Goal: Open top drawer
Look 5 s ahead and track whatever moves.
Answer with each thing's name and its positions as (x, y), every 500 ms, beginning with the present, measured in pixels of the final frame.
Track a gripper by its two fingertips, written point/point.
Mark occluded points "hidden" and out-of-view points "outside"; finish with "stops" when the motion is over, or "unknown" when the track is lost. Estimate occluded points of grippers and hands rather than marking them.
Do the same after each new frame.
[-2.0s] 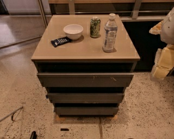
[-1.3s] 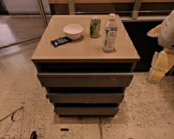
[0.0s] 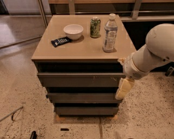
robot gripper with yellow fingers: (118, 60)/(118, 99) (112, 67)/(113, 102) (112, 67)/(113, 103) (110, 68)/(111, 103) (109, 69)/(110, 102) (108, 69)/(109, 101) (107, 67)/(107, 97) (107, 67)/(107, 97) (107, 68)/(108, 98) (108, 69)/(109, 98) (108, 70)/(111, 99)

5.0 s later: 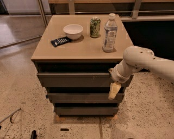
robot gripper with yellow fingers: (108, 70)/(111, 99) (110, 71)/(114, 102) (112, 74)/(117, 105) (114, 79)/(122, 108) (116, 80)/(125, 110) (115, 75)/(122, 108) (113, 71)/(117, 106) (111, 71)/(113, 104) (109, 71)/(111, 103) (108, 72)/(110, 102) (107, 73)/(110, 102)

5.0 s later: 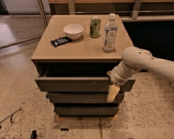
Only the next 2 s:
gray drawer: (85, 79) (85, 79) (85, 81) (85, 84) (85, 88)
robot gripper with yellow fingers: (107, 73)/(110, 102) (106, 74)/(110, 103) (107, 78)/(113, 106) (109, 82)/(117, 111) (110, 87)/(120, 115)

